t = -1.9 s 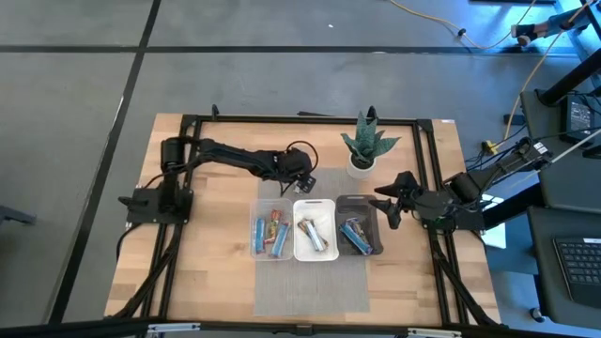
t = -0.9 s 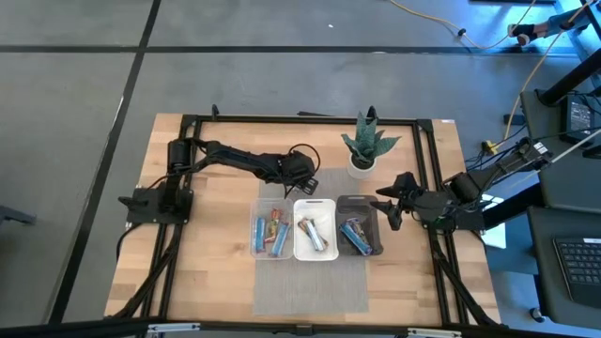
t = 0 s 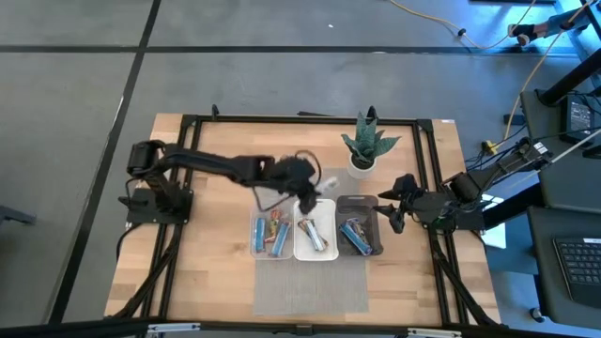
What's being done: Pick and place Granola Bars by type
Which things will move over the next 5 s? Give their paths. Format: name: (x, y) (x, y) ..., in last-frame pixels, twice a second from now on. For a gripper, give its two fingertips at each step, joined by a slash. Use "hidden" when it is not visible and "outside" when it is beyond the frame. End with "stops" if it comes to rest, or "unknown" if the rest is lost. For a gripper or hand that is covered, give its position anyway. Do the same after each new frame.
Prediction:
silver granola bar: (321, 188) (320, 226) (322, 227) (324, 227) stops
robot's left gripper: (318, 188)/(320, 193) (317, 227)/(320, 232) (317, 226)/(321, 231) (323, 226)/(327, 233) (322, 201)/(325, 212) (296, 199)/(295, 210) (290, 192)/(288, 203) (290, 189)/(288, 199) (290, 192)/(287, 202) (278, 199)/(278, 207) (243, 214)/(245, 221)
robot's right gripper: (374, 207)/(379, 196) (377, 220)/(380, 208) (378, 222)/(381, 210) (378, 222)/(381, 210) (378, 222)/(381, 210) (359, 227)/(358, 212) (339, 236)/(339, 224) (330, 232)/(331, 220) (330, 226)/(330, 215) (367, 232)/(365, 223) (392, 236)/(394, 225)

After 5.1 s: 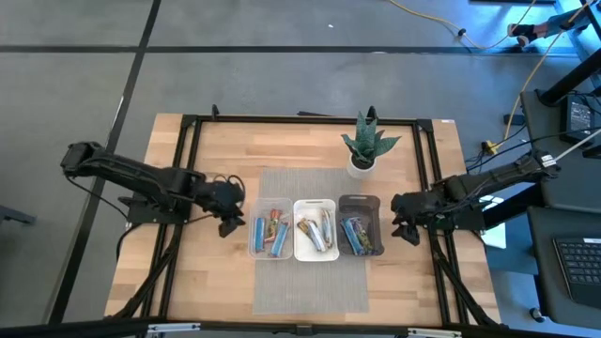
robot's left gripper: (244, 216)/(245, 224) (254, 219)/(256, 227) (248, 215)/(251, 222) (254, 200)/(249, 209) (246, 196)/(240, 204) (241, 193)/(236, 202) (235, 188)/(229, 196) (231, 184)/(225, 192) (232, 170)/(229, 178) (240, 171)/(239, 179) (241, 176)/(241, 184)
robot's right gripper: (392, 236)/(393, 225) (381, 237)/(381, 225) (384, 239)/(384, 227) (387, 232)/(378, 219) (394, 228)/(384, 215) (396, 223)/(386, 210) (391, 218)/(383, 204) (386, 213)/(381, 200) (384, 210)/(380, 197) (380, 201)/(379, 189) (379, 199)/(379, 188)

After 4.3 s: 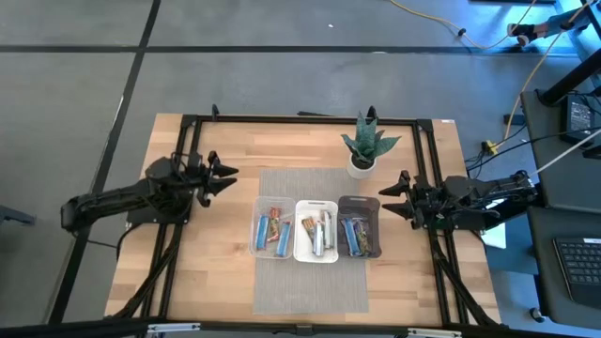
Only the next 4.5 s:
robot's right gripper: (382, 205)/(379, 193) (379, 200)/(379, 188) (378, 192)/(381, 179) stops

